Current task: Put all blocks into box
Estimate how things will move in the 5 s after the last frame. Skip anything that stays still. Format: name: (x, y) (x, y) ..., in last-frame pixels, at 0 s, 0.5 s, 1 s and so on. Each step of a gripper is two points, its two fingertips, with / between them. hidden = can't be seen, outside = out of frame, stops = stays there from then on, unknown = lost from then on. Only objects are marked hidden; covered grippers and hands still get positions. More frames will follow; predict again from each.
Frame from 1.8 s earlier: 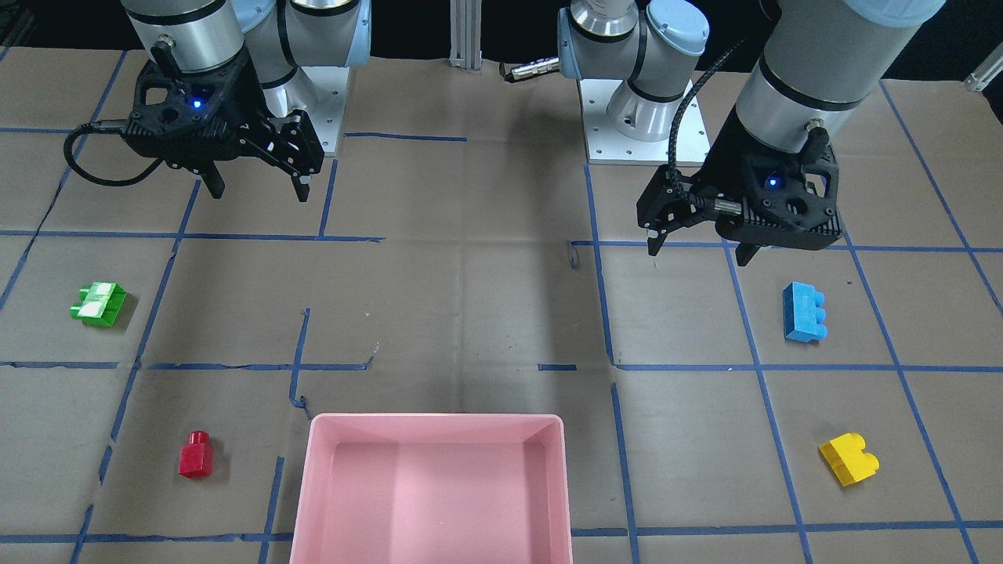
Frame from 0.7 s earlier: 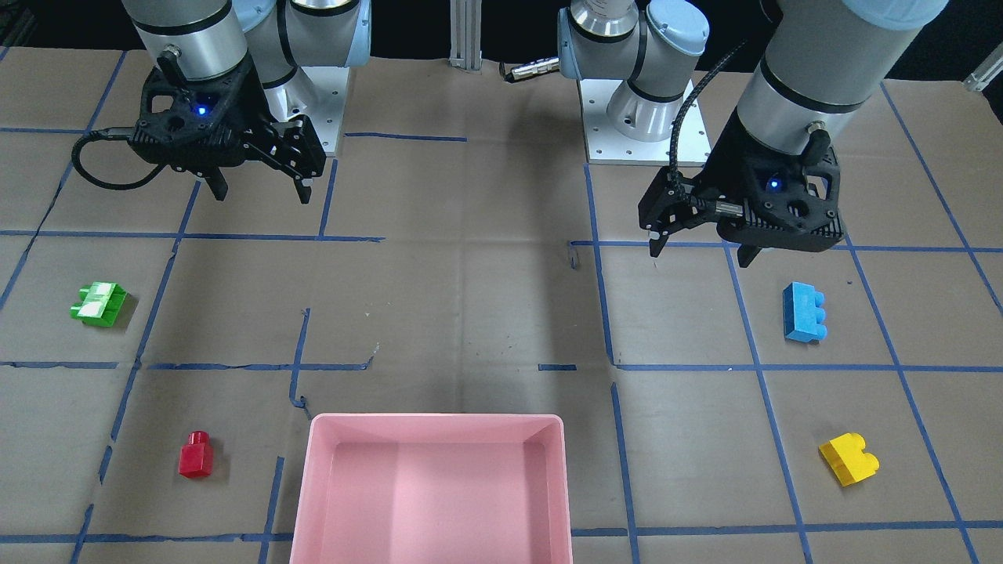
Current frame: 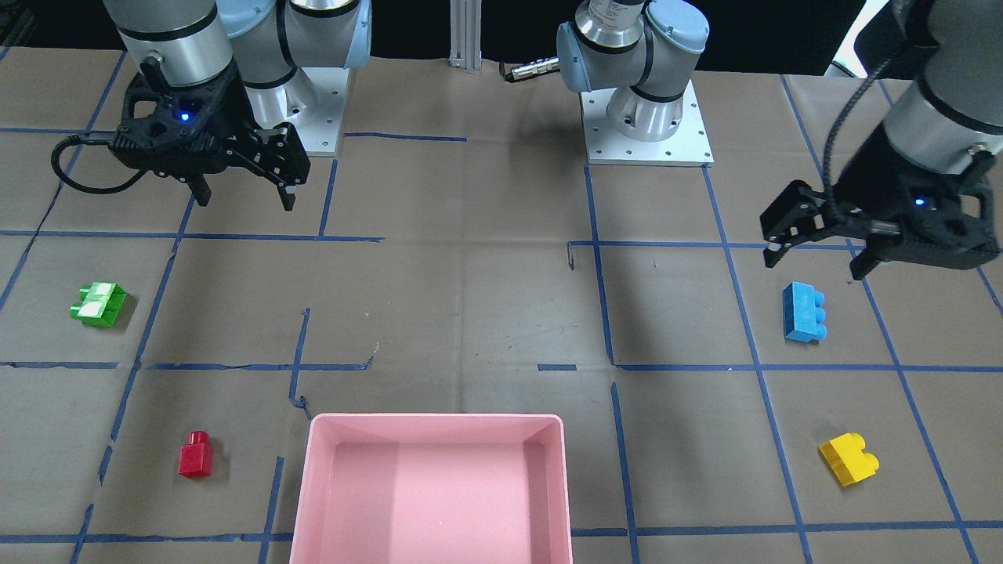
blue block: (804, 312) (804, 312) (804, 312) (804, 312) (804, 312) (804, 312) (804, 312) (804, 313) (813, 316) (839, 324) (865, 332)
robot's left gripper: (846, 275)/(767, 264) (929, 278)/(860, 259) (938, 291)/(875, 273) (885, 334)/(829, 319) (841, 334)/(790, 319) (836, 329)/(788, 313) (824, 325)/(778, 309) (822, 326)/(780, 312) (819, 327)/(786, 316) (834, 330)/(801, 321) (882, 348)/(845, 340)
robot's right gripper: (287, 207)/(210, 202) (220, 216)/(143, 208) (139, 217)/(56, 217) (65, 226)/outside (83, 254)/(13, 251) (102, 276)/(41, 272) (107, 295)/(48, 291) (111, 303)/(53, 300) (119, 306)/(62, 304) (118, 306)/(65, 304) (114, 305)/(73, 304)

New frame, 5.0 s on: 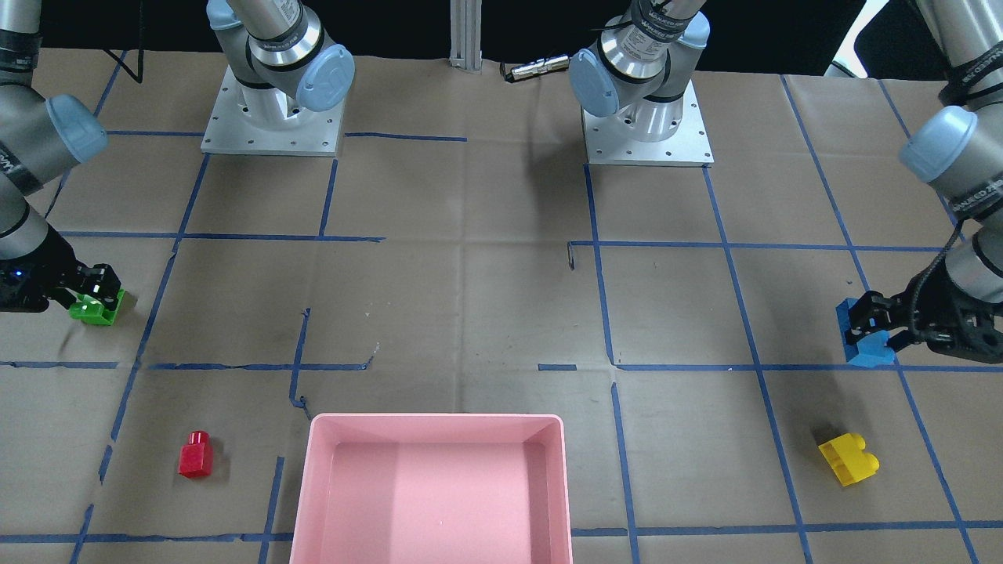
green block: (96, 306) (45, 303) (10, 315) (8, 359) (103, 396) (198, 434) (293, 472) (332, 507) (371, 543) (378, 553) (369, 550)
blue block: (865, 332) (789, 393) (681, 454) (508, 515) (502, 521) (496, 527) (491, 533) (495, 531) stops
robot's left gripper: (882, 348)/(845, 340) (863, 398)/(819, 395) (703, 467)/(656, 474) (545, 515)/(496, 530) (527, 530)/(479, 546) (560, 532)/(484, 556) (729, 493)/(646, 504) (903, 477)/(829, 485) (956, 459)/(902, 483) (909, 458)/(864, 485) (872, 444)/(831, 470)
robot's right gripper: (114, 305)/(73, 304) (81, 297)/(41, 296) (7, 312)/outside (19, 358)/outside (93, 418)/(34, 436) (154, 448)/(91, 469) (316, 462)/(258, 481) (466, 514)/(412, 532) (487, 522)/(420, 545) (451, 497)/(370, 523) (323, 432)/(237, 450)

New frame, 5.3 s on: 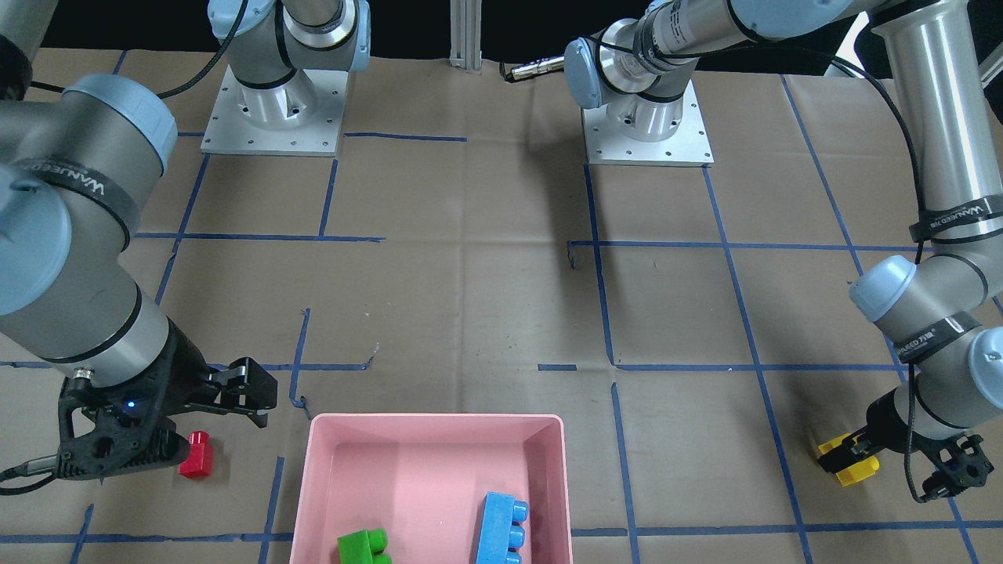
yellow block: (848, 459) (853, 457) (859, 454) (882, 459) (921, 457) (901, 462) (750, 489) (599, 516) (504, 540) (521, 556) (527, 561)
red block: (196, 454) (196, 454) (196, 454) (196, 454) (196, 456) (188, 453) (166, 439) (143, 426) (136, 419) (157, 424) (272, 459)
robot's left gripper: (864, 440)/(823, 465) (875, 442)/(838, 464) (869, 445)/(841, 461) (885, 448)/(857, 465) (947, 449)/(912, 463) (928, 455)/(883, 463) (699, 465)/(646, 466) (538, 487)/(488, 487) (532, 529)/(479, 530) (575, 520)/(494, 523) (677, 392)/(589, 389)
robot's right gripper: (264, 419)/(180, 434) (232, 416)/(159, 425) (233, 434)/(167, 440) (226, 450)/(163, 455) (216, 459)/(184, 461) (200, 465)/(175, 467) (165, 459)/(137, 462) (154, 424)/(125, 426) (144, 422)/(114, 425) (164, 429)/(132, 432) (301, 449)/(271, 451)

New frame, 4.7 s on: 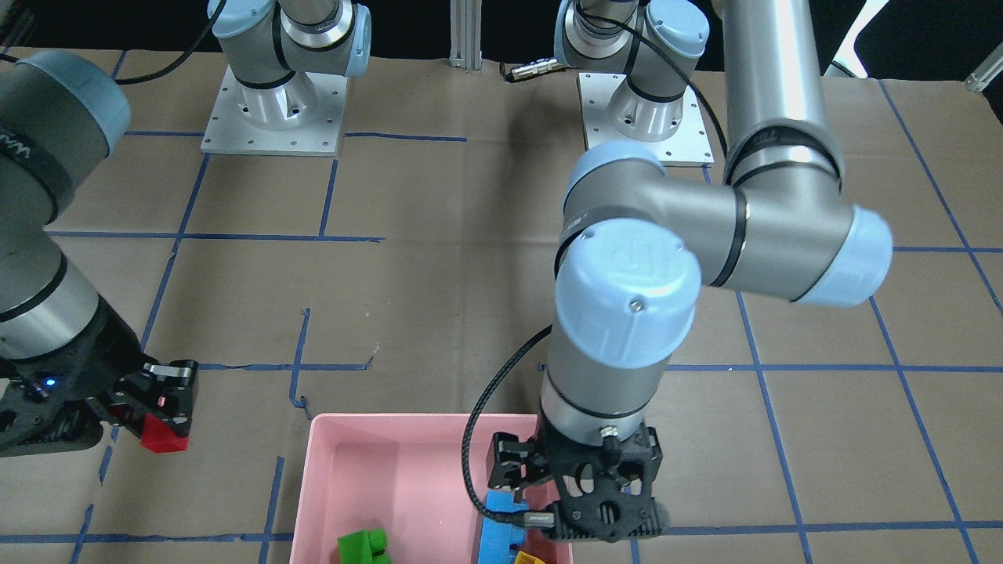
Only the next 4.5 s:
red block: (165, 426) (325, 475) (396, 499) (422, 511) (448, 522) stops
robot's left gripper: (610, 486)/(525, 489) (692, 341)/(606, 335) (723, 264)/(643, 252) (725, 250)/(647, 238) (731, 245)/(652, 234) stops
robot's right gripper: (194, 430)/(162, 433) (353, 470)/(324, 473) (418, 500)/(384, 505) (434, 489)/(360, 502) (390, 430)/(312, 440) (326, 292)/(237, 305) (322, 169)/(238, 178) (309, 145)/(230, 148) stops

